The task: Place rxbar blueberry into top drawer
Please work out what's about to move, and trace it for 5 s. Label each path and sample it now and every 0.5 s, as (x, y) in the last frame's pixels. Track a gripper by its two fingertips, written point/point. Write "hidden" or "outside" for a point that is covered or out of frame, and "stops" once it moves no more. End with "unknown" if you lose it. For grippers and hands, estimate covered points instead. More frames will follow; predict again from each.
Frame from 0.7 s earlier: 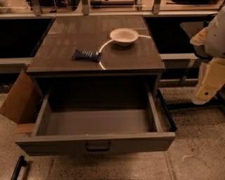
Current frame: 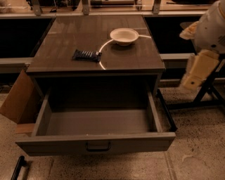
robot gripper: (184, 89)/(181, 36) (164, 79)/(164, 29) (144, 69)/(147, 23) (126, 62)/(132, 20) (110, 60)/(117, 25) (99, 60)/(106, 30) (92, 60)/(100, 33) (87, 62)/(95, 37) (85, 63)/(92, 40) (83, 63)/(89, 46) (82, 59)/(85, 48)

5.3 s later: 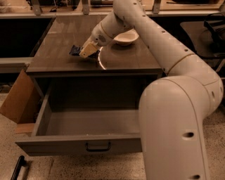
dark blue rxbar blueberry snack bar: (84, 52) (83, 47) (82, 50) (82, 58) (83, 73) (84, 95) (85, 101) (90, 108) (94, 110) (97, 110) (98, 116)
robot gripper: (82, 56)/(83, 47) (81, 51)/(82, 41) (79, 54)/(81, 43) (79, 62)/(80, 51) (80, 79)/(81, 67) (82, 100)/(82, 89) (83, 105)/(83, 94) (88, 112)/(89, 101) (92, 114)/(93, 103) (95, 114)/(98, 99) (100, 121)/(108, 90)

